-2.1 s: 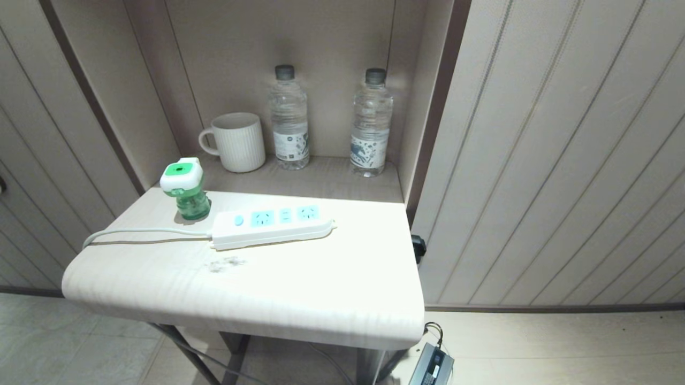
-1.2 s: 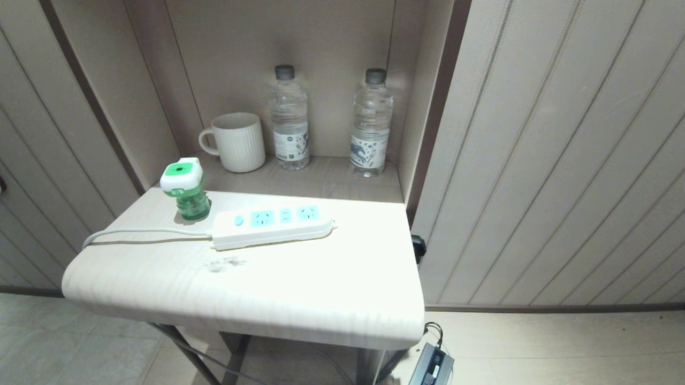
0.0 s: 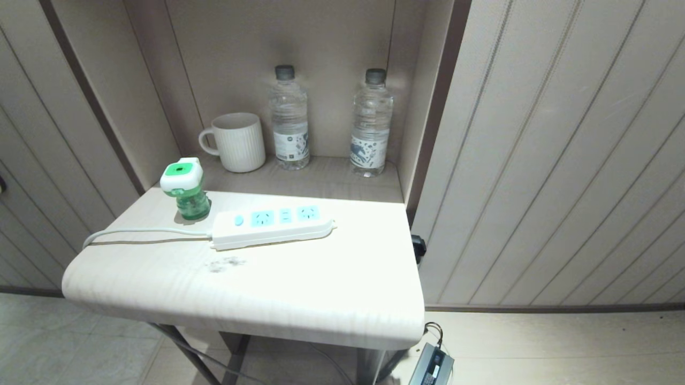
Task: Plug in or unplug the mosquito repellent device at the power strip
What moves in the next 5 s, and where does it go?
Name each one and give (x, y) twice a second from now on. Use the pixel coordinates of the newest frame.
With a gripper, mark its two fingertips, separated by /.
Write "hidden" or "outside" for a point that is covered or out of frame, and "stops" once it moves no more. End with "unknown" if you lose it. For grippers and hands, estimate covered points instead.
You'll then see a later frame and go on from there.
robot's left gripper: outside outside outside outside (17, 175)/(19, 175) (59, 141)/(97, 131) (119, 156)/(184, 141) (140, 165)/(209, 148) (152, 171)/(220, 155) (136, 163)/(205, 147) (149, 166)/(215, 151)

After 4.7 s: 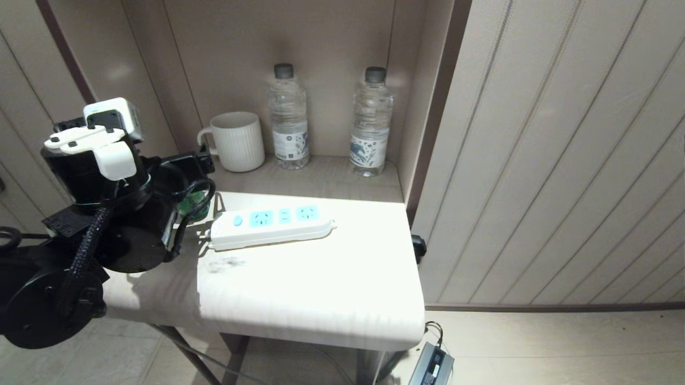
green and white mosquito repellent device: (186, 189) (186, 189) (186, 189) (189, 187) (189, 186) (151, 157) (62, 149) (31, 182) (58, 222) (66, 226) (70, 225)
robot's left gripper: (140, 164)/(208, 148) (151, 162)/(217, 148) (154, 161)/(220, 148) (162, 159)/(208, 150) (167, 159)/(202, 152) (132, 121)/(173, 116) (48, 107)/(107, 110) (25, 136)/(82, 135) (75, 196)/(125, 191) (87, 192)/(135, 186) (88, 194)/(137, 188)

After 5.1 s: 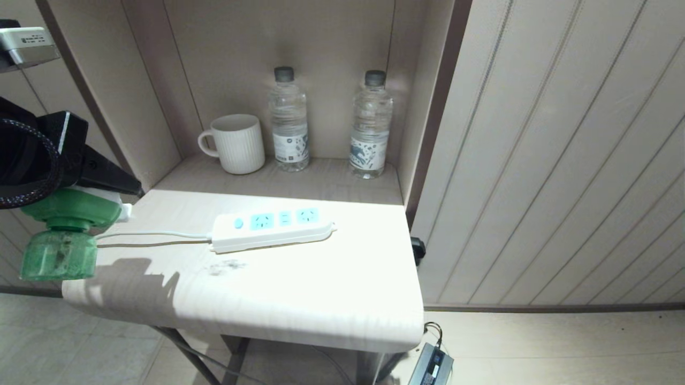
green and white mosquito repellent device: (71, 225) (64, 234) (62, 253) (86, 270) (149, 285) (211, 296) (262, 294) (279, 299) (281, 305) (281, 315) (284, 317)
white power strip: (272, 229) (279, 257) (285, 283) (288, 301) (289, 307) stops
robot's left gripper: (88, 194)/(136, 188) (78, 201)/(128, 194) (80, 219)/(130, 212) (92, 233)/(140, 225) (139, 243)/(184, 236) (213, 275)/(253, 270) (255, 279)/(289, 270) (268, 292)/(298, 284) (269, 298)/(298, 291) (267, 308)/(296, 300) (268, 315)/(298, 307)

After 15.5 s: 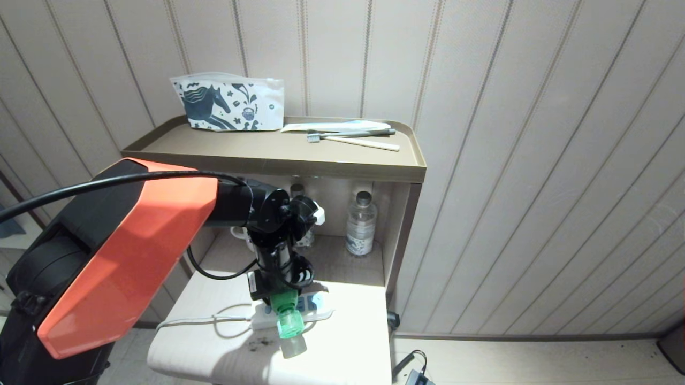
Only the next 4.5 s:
green and white mosquito repellent device: (287, 310) (287, 311) (284, 317) (276, 333) (261, 345) (254, 350) stops
robot's left gripper: (273, 310)/(298, 303) (271, 310)/(296, 302) (270, 315)/(295, 308) (282, 310)/(283, 310) (284, 308)/(285, 308) (291, 292)/(292, 292) (293, 269)/(294, 269) (290, 287)/(291, 287) (272, 318)/(279, 317) (234, 355)/(275, 345)

